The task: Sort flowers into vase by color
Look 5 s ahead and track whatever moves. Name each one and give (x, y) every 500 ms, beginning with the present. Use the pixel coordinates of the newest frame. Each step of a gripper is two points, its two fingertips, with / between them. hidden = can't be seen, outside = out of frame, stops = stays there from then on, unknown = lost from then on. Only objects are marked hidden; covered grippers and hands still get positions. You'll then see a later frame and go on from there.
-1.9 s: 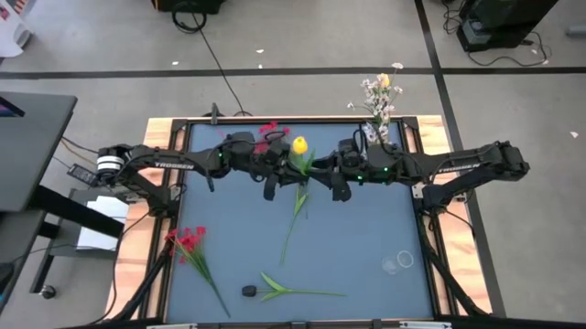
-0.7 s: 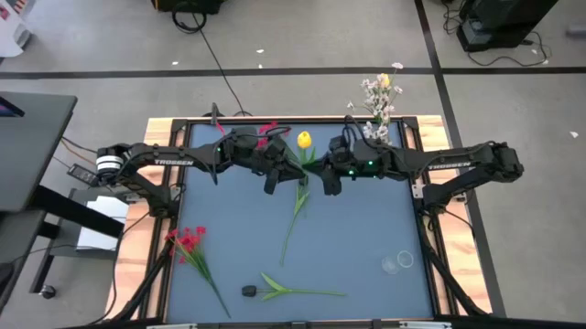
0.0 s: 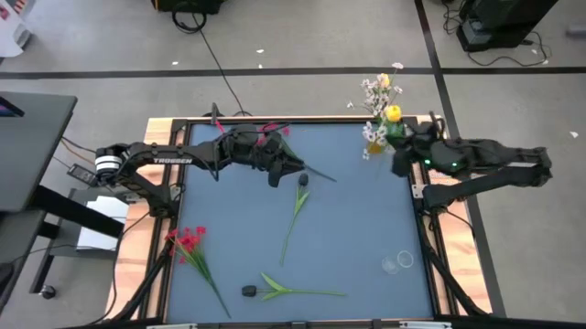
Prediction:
yellow tulip: (389, 135) (429, 119) (422, 117) (407, 111) (394, 120) (403, 121) (414, 125) stops
robot's left gripper: (303, 163)/(304, 168) (301, 150)/(303, 155) (299, 146)/(302, 151) (295, 155)/(299, 159) (294, 156)/(297, 161) (290, 156)/(293, 160) (267, 156)/(273, 158) (254, 176)/(260, 178) (255, 184)/(261, 187) (253, 192)/(258, 197) (253, 192)/(256, 199)
robot's right gripper: (386, 137)/(386, 137) (428, 113)/(429, 113) (422, 110)/(423, 110) (401, 104)/(402, 104) (391, 113)/(395, 113) (394, 128)/(401, 127) (392, 135)/(402, 135) (386, 158)/(395, 158) (378, 179)/(386, 178) (331, 203)/(337, 201) (302, 210)/(310, 205)

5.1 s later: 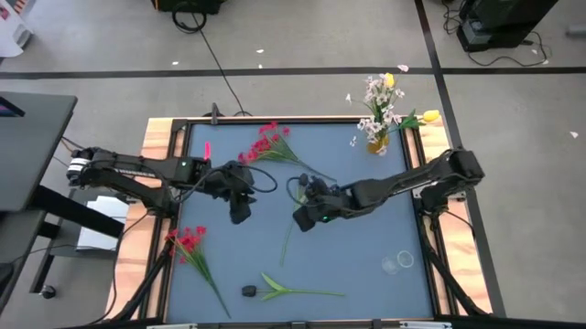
crimson flower bunch: (278, 150) (278, 150) (278, 150) (278, 150) (278, 150) (278, 150) (278, 150) (288, 131) (298, 113) (309, 140) (313, 148)
robot's left gripper: (253, 193)/(256, 200) (251, 195)/(253, 202) (255, 190)/(257, 198) (259, 184)/(261, 191) (260, 183)/(262, 190) (260, 179)/(263, 186) (260, 174)/(264, 180) (260, 176)/(263, 182) (276, 181)/(277, 188) (300, 191)/(298, 199) (310, 201)/(308, 205)
robot's right gripper: (300, 210)/(307, 205) (289, 194)/(297, 187) (293, 171)/(300, 165) (295, 161)/(301, 153) (297, 156)/(305, 147) (293, 162)/(301, 153) (296, 168)/(299, 164) (294, 152)/(295, 152) (302, 146)/(302, 146) (308, 172)/(308, 172) (308, 185)/(308, 184)

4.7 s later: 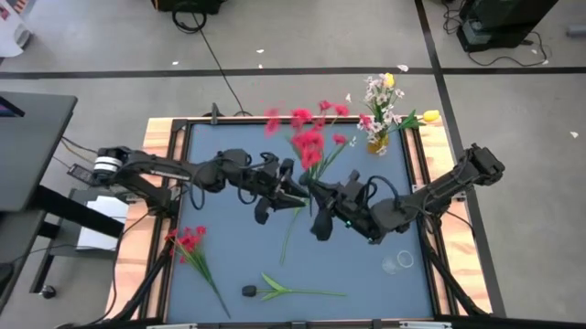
crimson flower bunch: (312, 148) (314, 148) (314, 148) (305, 151) (304, 152) (318, 156) (321, 160) (327, 160) (361, 170) (408, 194) (427, 219)
robot's left gripper: (309, 197)/(305, 205) (312, 195)/(310, 199) (312, 196)/(308, 205) (311, 197)/(310, 199) (310, 205)/(310, 205) (309, 208)/(309, 208) (309, 209)/(309, 209) (309, 200)/(309, 201) (305, 187)/(305, 194) (304, 182)/(305, 188) (305, 180)/(306, 186)
robot's right gripper: (307, 179)/(307, 178) (314, 184)/(314, 183) (312, 183)/(312, 182) (303, 183)/(304, 183) (313, 184)/(316, 179) (315, 199)/(320, 187) (310, 199)/(313, 190) (309, 192)/(310, 191) (346, 199)/(347, 199) (404, 228)/(404, 227) (416, 245)/(415, 244)

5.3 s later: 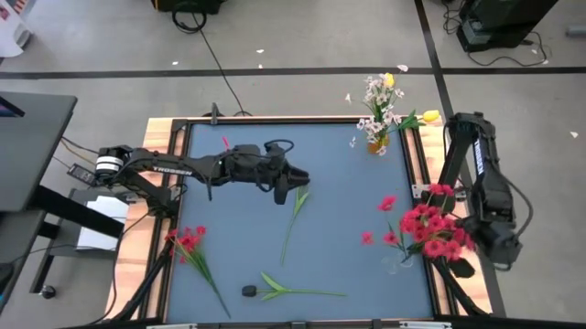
crimson flower bunch: (424, 231) (404, 236) stops
red flower bunch: (195, 259) (195, 259) (195, 259) (195, 259) (195, 259) (195, 259) (195, 259) (195, 259) (198, 258) (218, 247) (258, 216)
robot's left gripper: (308, 175)/(309, 181) (308, 173)/(310, 179) (306, 176)/(308, 182) (296, 180)/(300, 184) (280, 199)/(285, 202) (236, 231)/(242, 233) (194, 248)/(212, 250) (191, 262)/(208, 267) (193, 259)/(206, 263) (217, 248)/(217, 248) (257, 220)/(258, 220)
robot's right gripper: (410, 251)/(410, 250) (406, 257)/(403, 250) (422, 258)/(419, 248) (420, 224)/(421, 214) (408, 174)/(409, 164) (413, 155)/(414, 147) (385, 169)/(389, 160) (360, 182)/(365, 174) (353, 191)/(357, 183) (353, 188)/(357, 180) (353, 195)/(356, 186)

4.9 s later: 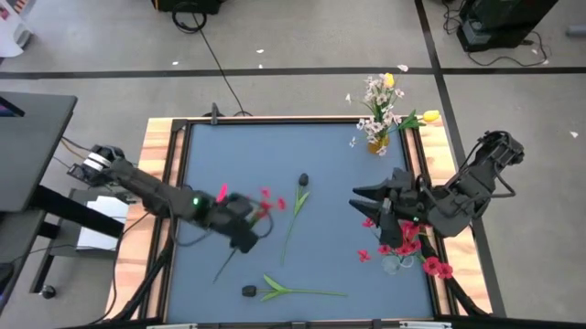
red flower bunch: (251, 222) (301, 179) (323, 173) (333, 173) (343, 171) (354, 162) (365, 154) (361, 163) (359, 168) stops
robot's left gripper: (250, 225)/(251, 226) (298, 187)/(298, 188) (326, 187)/(325, 188) (329, 194)/(328, 195) (323, 181)/(322, 190) (310, 179)/(309, 191) (306, 180)/(305, 192) (303, 182)/(302, 194) (301, 187)/(300, 199) (300, 183)/(301, 194) (301, 183)/(301, 194)
robot's right gripper: (351, 200)/(354, 190) (353, 197)/(356, 187) (330, 204)/(336, 190) (320, 202)/(324, 194) (334, 185)/(334, 184) (351, 171)/(351, 170) (350, 173)/(351, 172) (349, 187)/(350, 184) stops

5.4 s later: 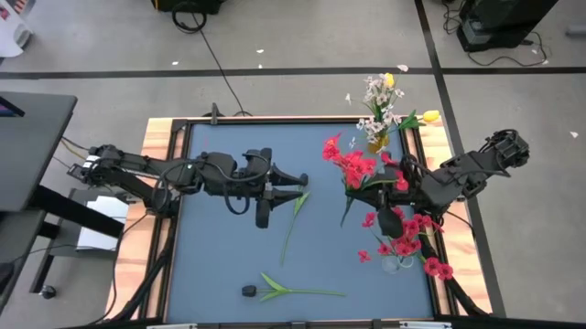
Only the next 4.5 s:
red flower bunch: (359, 173) (376, 166) (394, 160) (425, 147) (460, 131) (488, 122) (468, 152) (442, 179) (432, 190) (421, 207)
robot's left gripper: (301, 182)/(302, 193) (303, 171)/(304, 183) (294, 175)/(297, 183) (292, 174)/(296, 180) (297, 175)/(300, 182) (296, 180)/(299, 188) (291, 179)/(294, 187) (300, 193)/(302, 201) (298, 190)/(300, 199) (291, 184)/(294, 192)
robot's right gripper: (348, 193)/(348, 191) (359, 190)/(359, 188) (391, 181)/(391, 180) (401, 181)/(401, 180) (420, 165)/(419, 164) (461, 157)/(459, 156) (456, 184)/(454, 183) (429, 205)/(428, 204) (421, 210)/(420, 209) (417, 227)/(416, 226)

